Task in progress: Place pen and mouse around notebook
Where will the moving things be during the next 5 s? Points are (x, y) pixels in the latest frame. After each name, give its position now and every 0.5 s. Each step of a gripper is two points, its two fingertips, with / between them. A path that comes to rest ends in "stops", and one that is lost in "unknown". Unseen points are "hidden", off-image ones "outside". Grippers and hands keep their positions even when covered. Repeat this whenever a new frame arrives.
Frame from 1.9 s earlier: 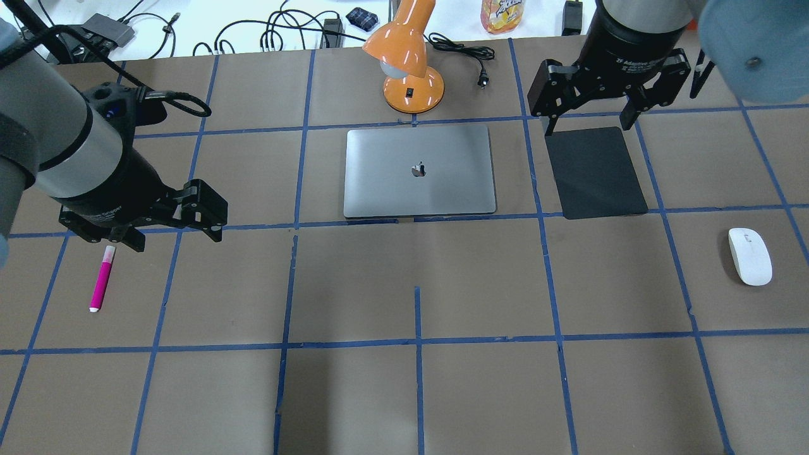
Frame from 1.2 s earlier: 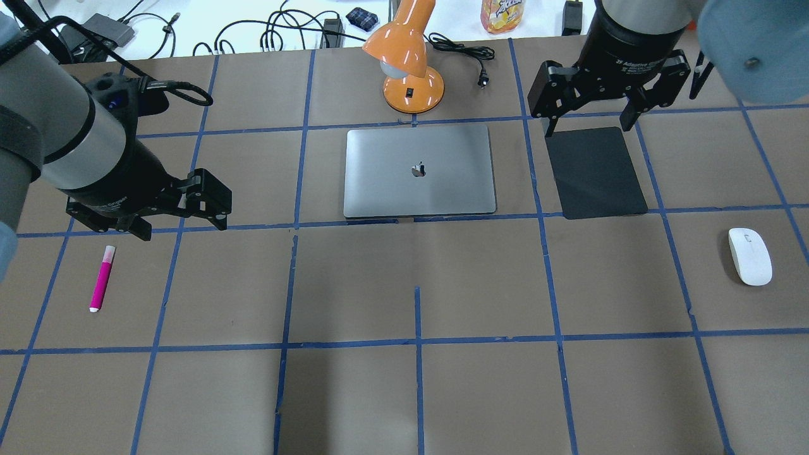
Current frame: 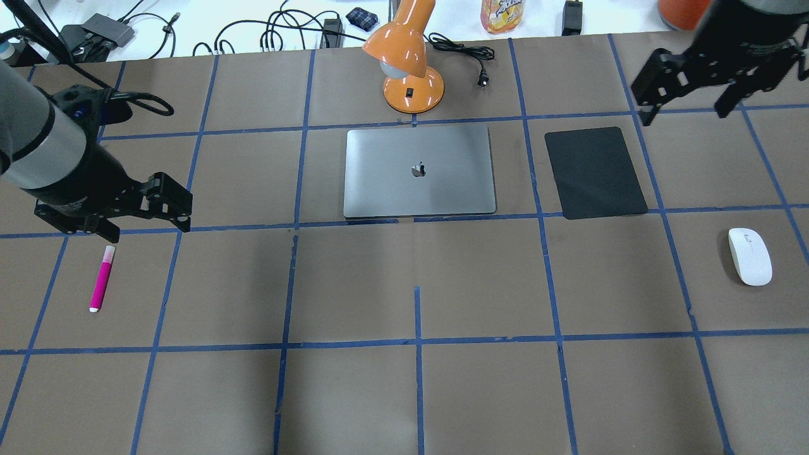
pink pen: (102, 279) (102, 279) (102, 279) (102, 279) (102, 279) (102, 279) (102, 279) (102, 279) (96, 279) (107, 264) (123, 249)
white computer mouse: (750, 257) (750, 257) (750, 257) (750, 257) (750, 257) (750, 257) (750, 257) (750, 257) (750, 255) (732, 227) (710, 201)
robot's left gripper: (119, 237)/(184, 226) (80, 240)/(141, 224) (61, 260)/(115, 249) (56, 278)/(107, 268) (54, 278)/(101, 272) (62, 280)/(106, 275) (73, 281)/(115, 276) (86, 281)/(114, 277) (96, 279)/(104, 278) (85, 271)/(94, 270) (120, 252)/(129, 249)
robot's right gripper: (647, 121)/(717, 114) (746, 148)/outside (768, 170)/outside (752, 205)/(803, 203) (746, 238)/(794, 237) (738, 253)/(786, 253) (732, 258)/(780, 258) (729, 262)/(775, 262) (732, 264)/(765, 264) (735, 252)/(766, 251) (691, 208)/(721, 204)

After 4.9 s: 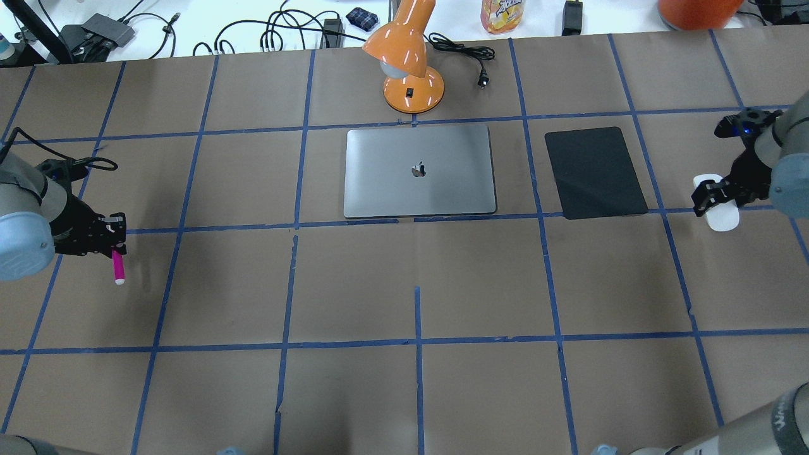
pink pen: (116, 250) (172, 238) (227, 227) (284, 221) (339, 235) (378, 230) (407, 237) (413, 246) (417, 254) stops
white computer mouse: (715, 202) (672, 189) (628, 176) (606, 171) stops
robot's left gripper: (115, 254)/(124, 251) (153, 239)/(161, 235) (219, 226)/(227, 220) (284, 226)/(289, 219) (336, 239)/(339, 231) (376, 235)/(378, 226) (404, 242)/(405, 234) (413, 254)/(414, 246) (414, 260)/(414, 251) (414, 268)/(417, 236) (378, 246)/(404, 208)
robot's right gripper: (699, 213)/(730, 209) (627, 180)/(656, 176) (595, 174)/(622, 172) (590, 176)/(617, 176) (587, 179)/(619, 178) (593, 168)/(628, 167) (617, 152)/(658, 151) (641, 134)/(691, 133) (668, 129)/(733, 127) (675, 132)/(744, 130) (638, 138)/(711, 141)

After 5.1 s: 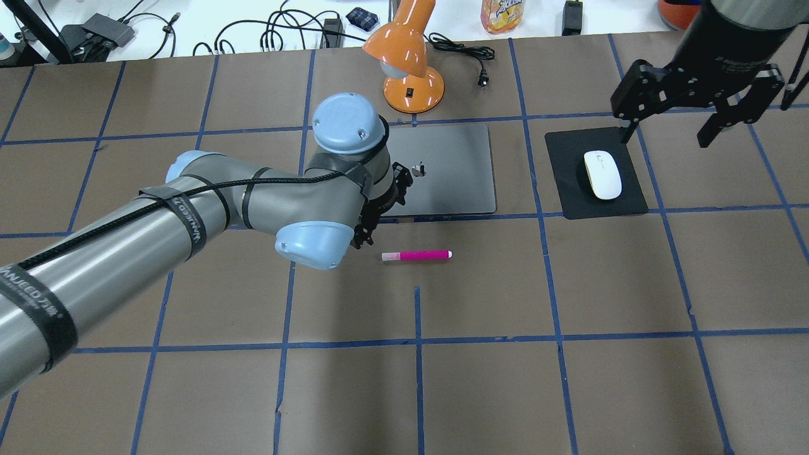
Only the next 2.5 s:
robot's left gripper: (369, 241)/(398, 205) (310, 220)/(355, 199) (239, 207)/(291, 195) (183, 205)/(240, 199) (163, 208)/(226, 200) (155, 208)/(220, 200)
robot's right gripper: (626, 138)/(698, 142) (578, 135)/(650, 143) (570, 118)/(640, 126) (566, 118)/(637, 125) stops

